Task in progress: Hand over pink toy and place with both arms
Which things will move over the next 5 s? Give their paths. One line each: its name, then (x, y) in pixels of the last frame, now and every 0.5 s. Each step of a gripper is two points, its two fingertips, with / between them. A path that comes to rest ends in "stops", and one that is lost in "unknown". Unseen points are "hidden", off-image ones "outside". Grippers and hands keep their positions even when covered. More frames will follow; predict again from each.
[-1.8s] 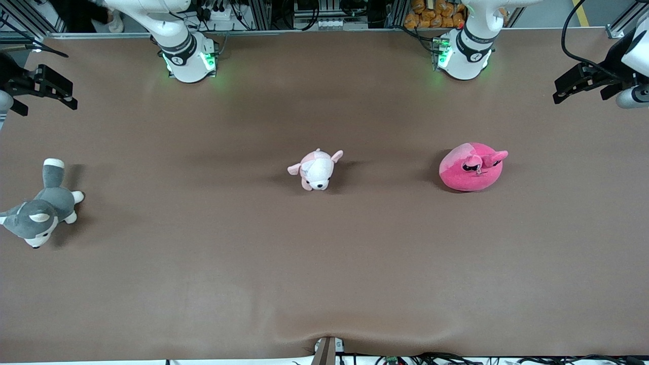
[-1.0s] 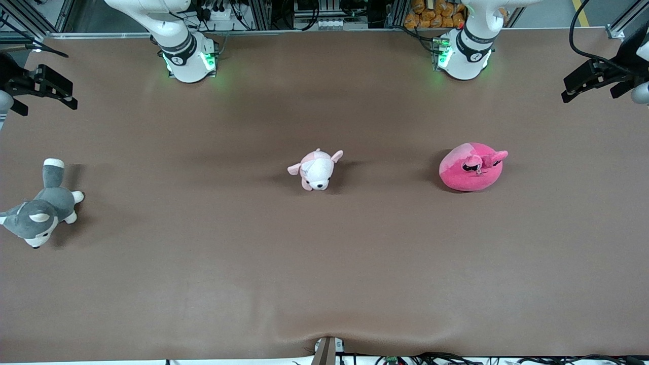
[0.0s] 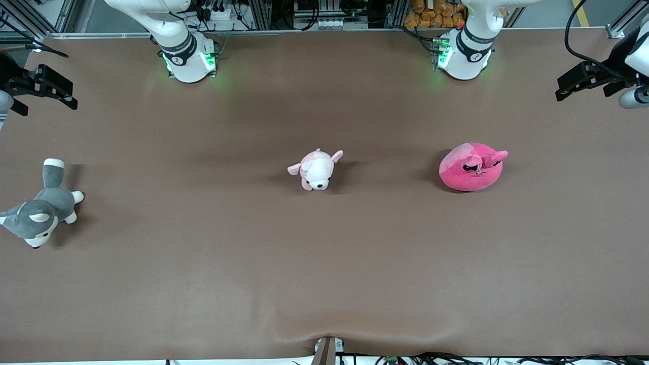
robot's left gripper: (561, 100)/(606, 94) (556, 103)/(600, 97) (548, 110)/(588, 101) (538, 123)/(574, 109) (536, 133)/(567, 113) (527, 149)/(545, 120) (526, 165)/(525, 131) (521, 170)/(516, 137) (512, 172)/(505, 141) (506, 174)/(499, 144) (506, 172)/(498, 143)

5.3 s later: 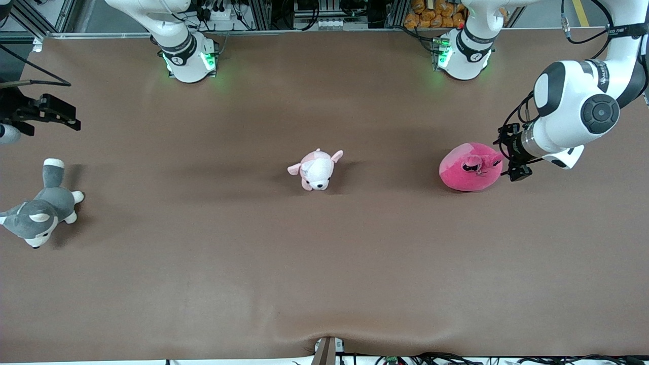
round bright pink plush toy: (473, 167) (473, 167) (472, 167) (470, 170) (458, 181) (415, 184) (375, 173) (335, 162) (327, 159) (322, 165) (287, 180)
robot's left gripper: (504, 171)/(497, 143) (497, 170)/(490, 146) (495, 167)/(489, 148) (492, 161)/(491, 156) (479, 166)/(478, 161) (427, 167)/(427, 163) (365, 151)/(364, 146) (340, 143)/(339, 139) (337, 142)/(337, 138) (343, 151)/(340, 137) (389, 176)/(380, 139)
robot's right gripper: (34, 131)/(77, 126) (46, 131)/(87, 129) (66, 138)/(103, 135) (89, 126)/(120, 137) (138, 112)/(164, 132) (205, 117)/(217, 150) (293, 119)/(298, 155) (302, 125)/(303, 160) (306, 143)/(306, 156) (305, 150)/(305, 154) (266, 166)/(266, 170)

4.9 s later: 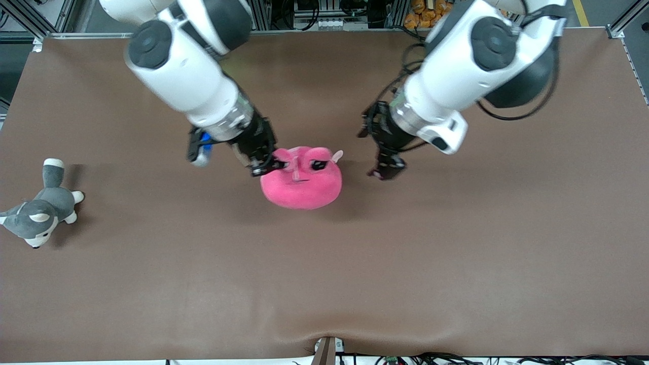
round bright pink plush toy: (301, 178) (239, 184) (176, 190) (162, 185) (161, 186) stops
robot's left gripper: (371, 170)/(362, 136) (440, 185)/(443, 147) (451, 178)/(468, 147) (471, 168)/(499, 146) (510, 150)/(548, 136) (550, 133)/(591, 122) (565, 119)/(607, 111) (571, 104)/(613, 99) (541, 104)/(584, 100) (545, 103)/(587, 98) (553, 99)/(597, 94)
robot's right gripper: (281, 163)/(281, 167) (186, 184)/(186, 188) (142, 187)/(142, 191) (134, 178)/(134, 181) (119, 178)/(126, 196) (67, 158)/(84, 186) (39, 110)/(83, 114) (32, 110)/(76, 108) (46, 94)/(89, 90) (46, 100)/(91, 93) (43, 101)/(88, 93)

